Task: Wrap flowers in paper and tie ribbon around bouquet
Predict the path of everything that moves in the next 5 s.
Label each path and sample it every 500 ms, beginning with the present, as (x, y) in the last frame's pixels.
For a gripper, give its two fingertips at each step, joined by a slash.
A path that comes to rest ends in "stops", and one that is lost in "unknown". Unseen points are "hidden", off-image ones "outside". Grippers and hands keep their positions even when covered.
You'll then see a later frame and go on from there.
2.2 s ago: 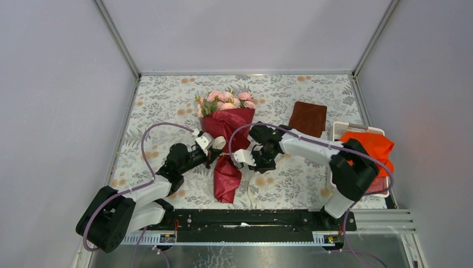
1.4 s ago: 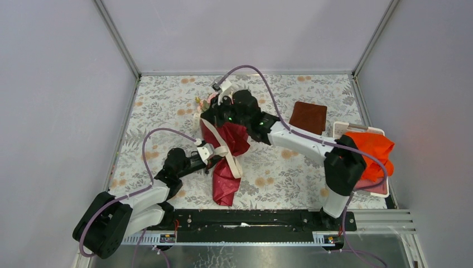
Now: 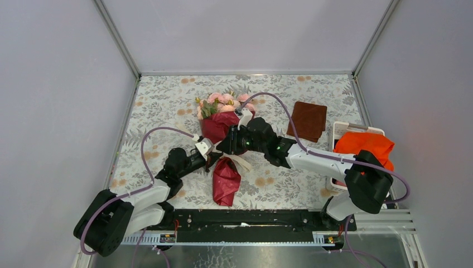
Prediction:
cream ribbon: (235, 160) (226, 160) (217, 160) (214, 160) (217, 158) (227, 160) (240, 183) (237, 176) (230, 174) (228, 175) (229, 170)
robot's left gripper: (224, 152)/(224, 152) (218, 132)/(226, 151) (205, 141)/(205, 152) (205, 148)/(205, 148) (201, 155)/(201, 155) (239, 189)/(239, 189) (260, 184)/(260, 184) (243, 165)/(242, 183) (196, 128)/(200, 129) (183, 134)/(190, 133) (214, 152)/(216, 157)
robot's right gripper: (217, 147)/(219, 147) (228, 143)/(228, 143) (228, 144)/(228, 144) (228, 144)/(228, 144) (228, 143)/(228, 143) (225, 141)/(225, 141) (228, 139)/(228, 139) (227, 143)/(227, 143) (209, 159)/(209, 159) (199, 182)/(204, 164) (223, 152)/(227, 147)

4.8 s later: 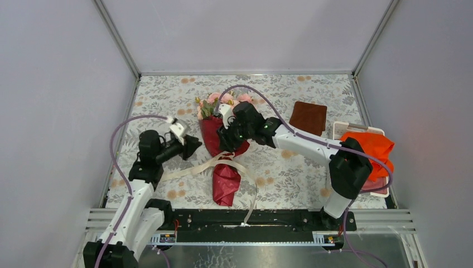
cream ribbon: (225, 169) (236, 173) (237, 174) (239, 174) (241, 175) (241, 174) stops
robot's left gripper: (200, 139)/(203, 142) (217, 157)/(219, 162) (218, 157)/(219, 167) (220, 161)/(220, 166) (224, 163)/(223, 170) (224, 157)/(225, 163) (225, 152)/(226, 160) (225, 158)/(225, 164) (226, 155)/(226, 155) stops
robot's right gripper: (219, 149)/(224, 143) (227, 154)/(229, 152) (225, 154)/(225, 154) (226, 156)/(226, 156) (230, 154)/(230, 154) (229, 153)/(229, 153) (229, 153)/(229, 153) (230, 155)/(230, 155) (230, 154)/(230, 154) (229, 148)/(234, 145) (236, 144)/(236, 144)

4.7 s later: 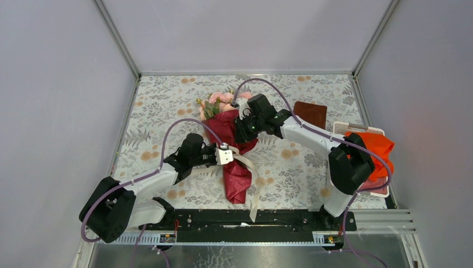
cream ribbon: (241, 171) (241, 171) (241, 172) (241, 172) (241, 172) (241, 172) (240, 168) (238, 167) (237, 165) (236, 162) (234, 160)
robot's left gripper: (226, 153)/(226, 153) (226, 152)/(226, 152) (226, 152)/(226, 152) (226, 151)/(226, 151) (226, 151)/(226, 151) (226, 150)/(226, 151) (219, 147)/(220, 162) (205, 145)/(208, 164) (205, 153)/(205, 153) (199, 156)/(199, 156) (197, 155)/(197, 155)
robot's right gripper: (235, 141)/(236, 141) (234, 150)/(234, 150) (228, 151)/(228, 151) (227, 154)/(229, 152) (226, 154)/(226, 154) (227, 152)/(227, 152) (231, 149)/(231, 149) (231, 148)/(231, 148) (246, 147)/(246, 147) (271, 164)/(271, 164) (275, 163)/(275, 163)

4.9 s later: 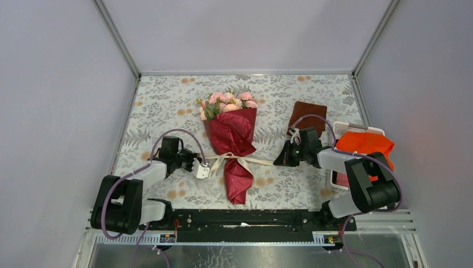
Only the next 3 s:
cream ribbon: (235, 160) (231, 161) (229, 162) (228, 162) (227, 163) stops
robot's left gripper: (198, 154)/(198, 154) (188, 153)/(188, 153) (188, 154)/(188, 154) (189, 154)/(189, 154) (187, 155)/(187, 155) (188, 146)/(191, 167) (153, 141)/(174, 137)
robot's right gripper: (275, 163)/(275, 163) (280, 162)/(280, 162) (259, 165)/(265, 164) (247, 164)/(247, 164) (258, 166)/(258, 166) (264, 151)/(279, 149) (301, 126)/(321, 130)

